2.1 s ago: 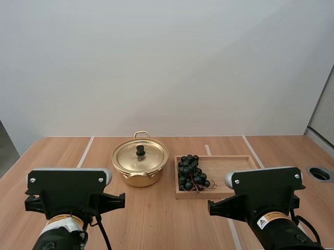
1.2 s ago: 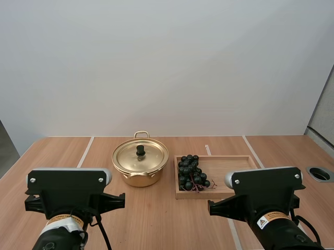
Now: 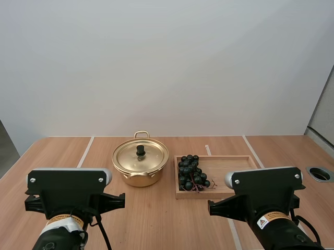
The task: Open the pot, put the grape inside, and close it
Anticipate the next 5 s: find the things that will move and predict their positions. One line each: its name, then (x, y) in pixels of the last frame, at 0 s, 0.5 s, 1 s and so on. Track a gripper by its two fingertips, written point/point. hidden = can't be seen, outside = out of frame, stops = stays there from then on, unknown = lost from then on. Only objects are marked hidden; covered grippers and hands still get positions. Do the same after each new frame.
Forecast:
robot's left gripper: (89, 180)/(89, 180) (89, 180)/(89, 180) (89, 180)/(89, 180) (85, 157)/(85, 157) (60, 98)/(60, 98) (100, 92)/(100, 92) (121, 113)/(121, 113) (125, 133)/(125, 133) (122, 130)/(125, 132) (118, 119)/(139, 133) (128, 134)/(146, 146)
robot's right gripper: (238, 186)/(238, 186) (238, 186)/(238, 186) (238, 186)/(238, 186) (248, 155)/(248, 155) (262, 103)/(262, 103) (250, 76)/(250, 76) (231, 89)/(231, 89) (224, 110)/(225, 110) (223, 110)/(226, 110) (212, 116)/(237, 109) (211, 120)/(236, 112)

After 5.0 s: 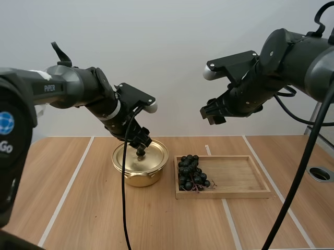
gold pot lid with black knob: (140, 155) (140, 155) (140, 155) (141, 155) (140, 147) (139, 122) (138, 91) (140, 77) (141, 77) (142, 72) (142, 59)
bunch of dark grapes: (193, 173) (193, 173) (193, 173) (193, 173) (193, 173) (193, 173) (193, 173) (192, 174) (192, 174) (190, 168) (187, 151)
robot's left gripper: (128, 134)/(146, 146) (132, 142)/(149, 152) (137, 142)/(153, 153) (136, 148)/(150, 157) (141, 150)/(146, 154) (138, 113)/(145, 117) (137, 80)/(145, 85) (137, 67)/(145, 72) (137, 68)/(146, 73) (137, 68)/(146, 73) (136, 61)/(145, 67)
robot's right gripper: (211, 120)/(236, 112) (209, 119)/(235, 113) (207, 123)/(233, 117) (207, 123)/(233, 117) (207, 123)/(233, 117) (207, 129)/(232, 123) (193, 153)/(217, 150) (187, 169)/(209, 165) (187, 183)/(208, 178) (187, 185)/(200, 183) (189, 172)/(200, 170)

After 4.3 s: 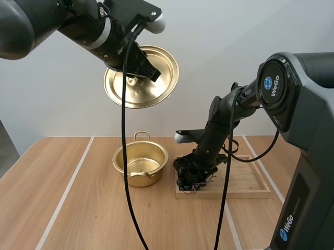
gold pot lid with black knob: (141, 77) (142, 64) (142, 52) (143, 39) (143, 32) (140, 33) (140, 33) (140, 33) (140, 33) (140, 33) (139, 27)
bunch of dark grapes: (191, 175) (188, 158) (186, 141) (183, 124) (151, 141) (145, 150) (144, 151) (142, 159) (142, 161) stops
robot's left gripper: (137, 68)/(146, 73) (137, 65)/(146, 71) (136, 52)/(145, 57) (134, 28)/(146, 35) (134, 21)/(146, 27) (131, 20)/(143, 27) stops
robot's right gripper: (187, 185)/(200, 183) (188, 182)/(200, 180) (190, 158)/(201, 156) (182, 124)/(192, 122) (148, 141)/(157, 138) (146, 149)/(154, 145) (145, 151)/(153, 148) (146, 164)/(154, 161) (146, 166)/(153, 164) (141, 168)/(157, 162) (135, 139)/(152, 133)

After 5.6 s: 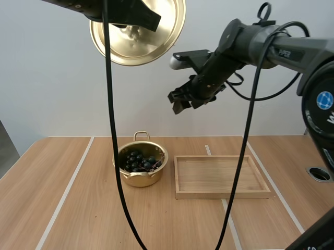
gold pot lid with black knob: (137, 20) (142, 54) (144, 104) (142, 120) (141, 136) (140, 152) (140, 153) stops
robot's left gripper: (128, 8)/(141, 14) (136, 46)/(147, 51) (140, 96)/(149, 99) (142, 127)/(150, 130) (142, 138)/(149, 141) (139, 146)/(146, 149) (138, 147)/(145, 150) (132, 148)/(148, 156) (131, 127)/(150, 136) (131, 77)/(143, 83) (128, 66)/(128, 66)
robot's right gripper: (176, 110)/(194, 106) (219, 100)/(240, 96) (231, 95)/(232, 94) (231, 94)/(231, 94) (231, 94)/(231, 94) (231, 94)/(231, 94) (231, 94)/(231, 94) (231, 94)/(231, 94) (231, 94)/(231, 94) (230, 94)/(230, 93) (221, 89)/(221, 89)

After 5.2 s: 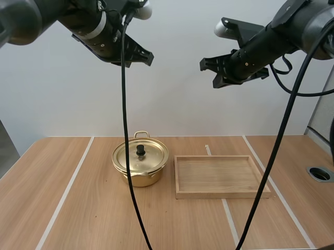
robot's left gripper: (128, 62)/(128, 62) (95, 60)/(95, 60) (82, 99)/(82, 99) (76, 127)/(77, 127) (93, 167)/(93, 167) (95, 175)/(95, 175) (95, 175)/(95, 175) (95, 175)/(95, 175) (95, 175)/(95, 175) (91, 169)/(91, 169) (88, 179)/(88, 179)
robot's right gripper: (216, 84)/(216, 84) (211, 96)/(211, 96) (222, 105)/(223, 105) (231, 131)/(231, 131) (238, 151)/(238, 151) (236, 172)/(236, 172) (233, 183)/(233, 183) (237, 179)/(237, 179) (239, 176)/(239, 176) (242, 185)/(242, 185) (242, 185)/(242, 185)

